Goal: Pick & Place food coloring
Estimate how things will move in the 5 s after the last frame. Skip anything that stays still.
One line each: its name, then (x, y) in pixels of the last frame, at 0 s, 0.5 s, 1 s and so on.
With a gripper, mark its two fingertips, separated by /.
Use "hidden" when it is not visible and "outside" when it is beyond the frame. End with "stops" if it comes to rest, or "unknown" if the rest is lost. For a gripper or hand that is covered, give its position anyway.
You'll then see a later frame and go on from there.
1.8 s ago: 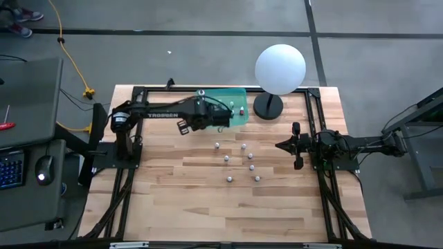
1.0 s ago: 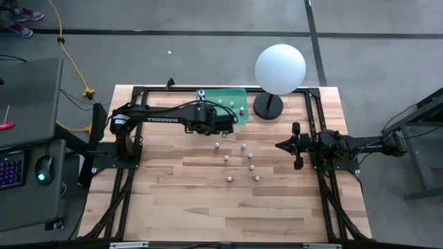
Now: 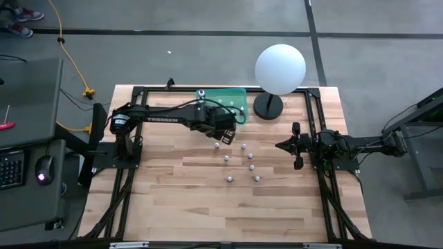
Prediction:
robot's left gripper: (216, 129)/(219, 131) (223, 131)/(226, 134) (216, 140)/(217, 144) (220, 137)/(220, 141) (217, 139)/(218, 148) (217, 139)/(217, 149) (218, 139)/(219, 149) (217, 143)/(218, 150) stops

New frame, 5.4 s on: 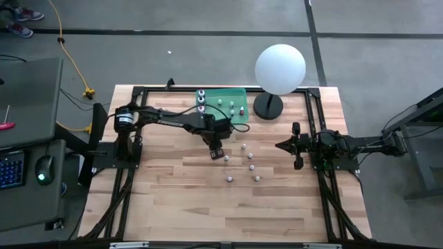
robot's left gripper: (219, 144)/(219, 146) (226, 117)/(228, 119) (221, 97)/(223, 98) (220, 104)/(222, 106) (225, 106)/(226, 108) (224, 103)/(226, 104) (223, 107)/(225, 108) (225, 108)/(227, 109) (225, 108)/(227, 109) (225, 108)/(229, 111) (226, 103)/(230, 107)

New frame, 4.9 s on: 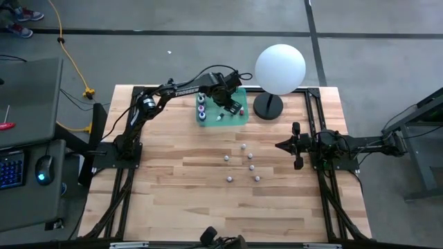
robot's left gripper: (226, 105)/(230, 108) (221, 108)/(223, 112) (226, 133)/(227, 139) (229, 156)/(229, 162) (225, 155)/(226, 160) (225, 152)/(226, 158) (226, 151)/(227, 161) (226, 152)/(227, 161) (226, 154)/(227, 163) stops

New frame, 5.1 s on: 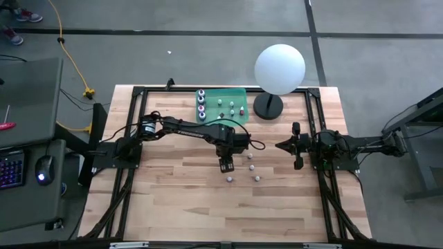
robot's left gripper: (226, 156)/(227, 162) (226, 156)/(227, 162) (227, 156)/(228, 160) (229, 155)/(229, 158) (226, 130)/(227, 133) (224, 94)/(226, 97) (220, 95)/(222, 96) (219, 90)/(221, 92) (225, 97)/(227, 99) stops

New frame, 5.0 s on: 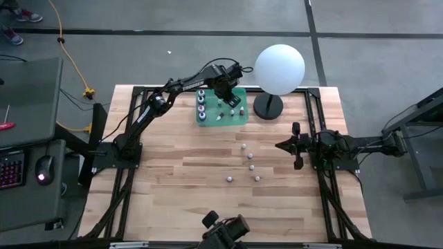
robot's left gripper: (226, 98)/(228, 101) (225, 98)/(228, 101) (225, 100)/(228, 103) (227, 98)/(230, 101) (227, 89)/(232, 94) (222, 88)/(225, 94) (229, 122)/(233, 131) (224, 152)/(230, 159) (226, 164)/(228, 172) (227, 169)/(227, 178) (230, 175)/(228, 183)

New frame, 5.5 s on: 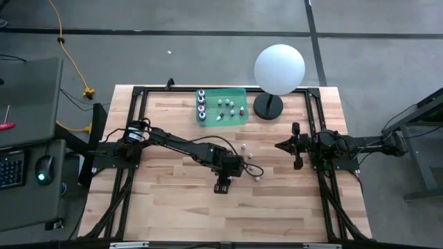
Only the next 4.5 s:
robot's left gripper: (231, 174)/(230, 183) (231, 174)/(229, 183) (231, 175)/(230, 183) (231, 177)/(230, 182) (231, 178)/(230, 180) (228, 156)/(228, 158) (225, 110)/(226, 111) (213, 96)/(215, 97) (214, 101)/(215, 102) (217, 104)/(217, 105)

